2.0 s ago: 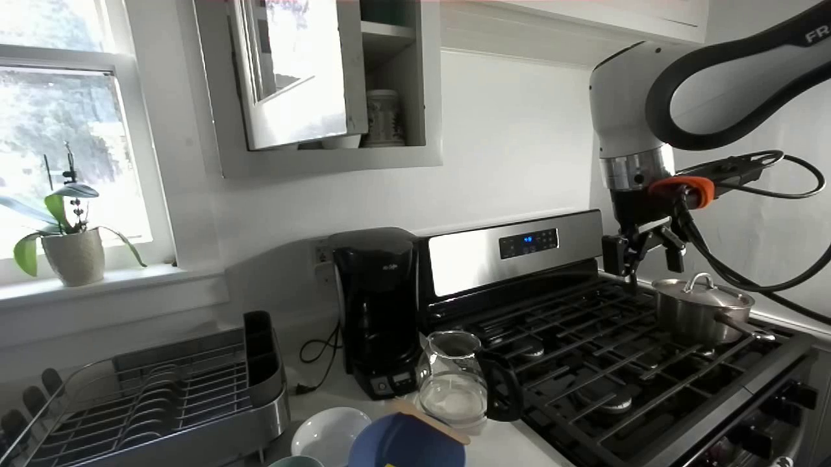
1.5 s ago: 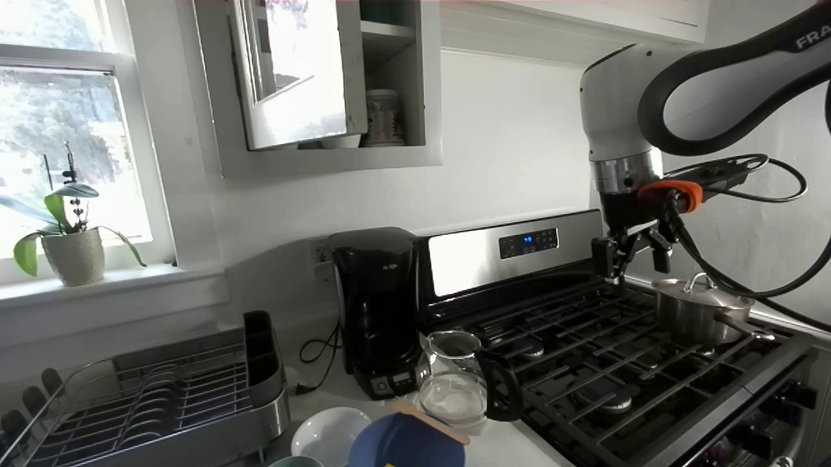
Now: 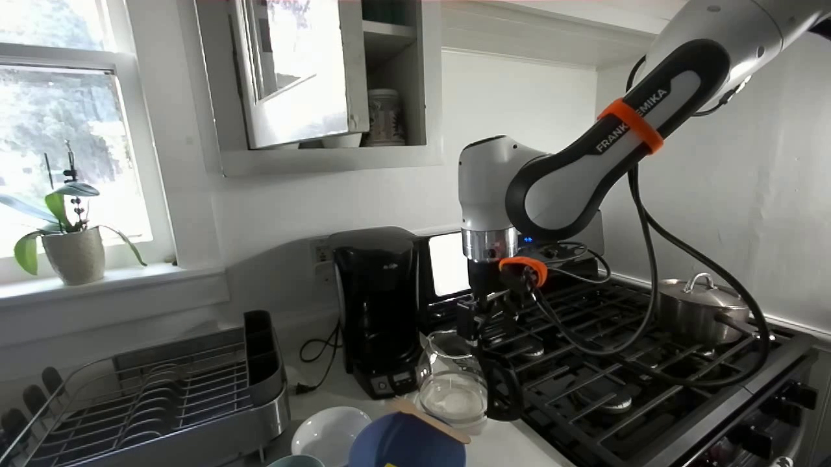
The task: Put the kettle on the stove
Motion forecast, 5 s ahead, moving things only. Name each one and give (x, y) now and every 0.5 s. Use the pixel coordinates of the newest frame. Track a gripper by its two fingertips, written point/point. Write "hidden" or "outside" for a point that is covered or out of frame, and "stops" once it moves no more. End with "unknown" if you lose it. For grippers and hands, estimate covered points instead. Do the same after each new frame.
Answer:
glass carafe with black handle: (466, 381) (466, 381) (466, 381) (466, 381) (466, 381) (465, 381) (463, 380) (461, 379) (459, 375) (456, 365) (456, 346)
gripper: (508, 333)/(477, 354) (508, 336)/(477, 357) (506, 341)/(478, 360) (500, 352)/(475, 373) (496, 359)/(481, 373) (493, 364)/(485, 372) (494, 364)/(484, 376) (492, 364)/(479, 378) (487, 366)/(479, 374) (486, 366)/(478, 374) (480, 340)/(469, 346)

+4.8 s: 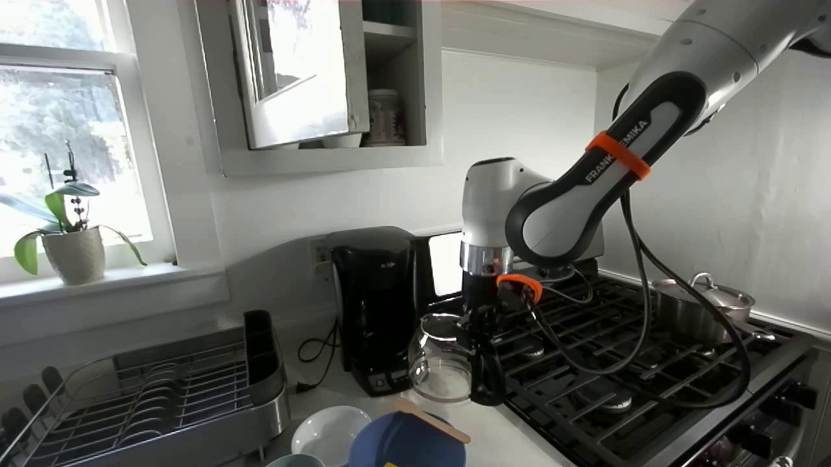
glass carafe with black handle: (454, 359) (473, 329) (517, 301) (541, 282) (543, 286) (547, 288) (552, 289) (548, 298) (543, 306) stops
gripper: (483, 356)/(473, 363) (499, 319)/(488, 325) (544, 289)/(531, 293) (570, 274)/(557, 276) (570, 278)/(556, 281) (578, 280)/(565, 282) (582, 283)/(568, 284) (572, 294)/(559, 294) (567, 305)/(553, 305) (558, 303)/(545, 303) (556, 307)/(542, 307)

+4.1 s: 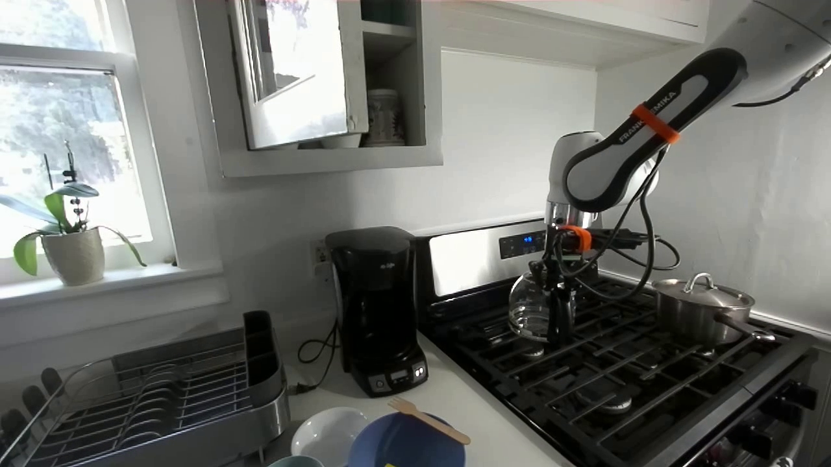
gripper: (564, 305)/(551, 305) (557, 303)/(544, 304) (556, 307)/(542, 307) (552, 310)/(539, 310) (547, 308)/(533, 308) (545, 308)/(532, 308) (546, 309)/(533, 309) (547, 309)/(534, 309) (560, 309)/(530, 310) (571, 296)/(531, 298) (581, 250)/(541, 254)

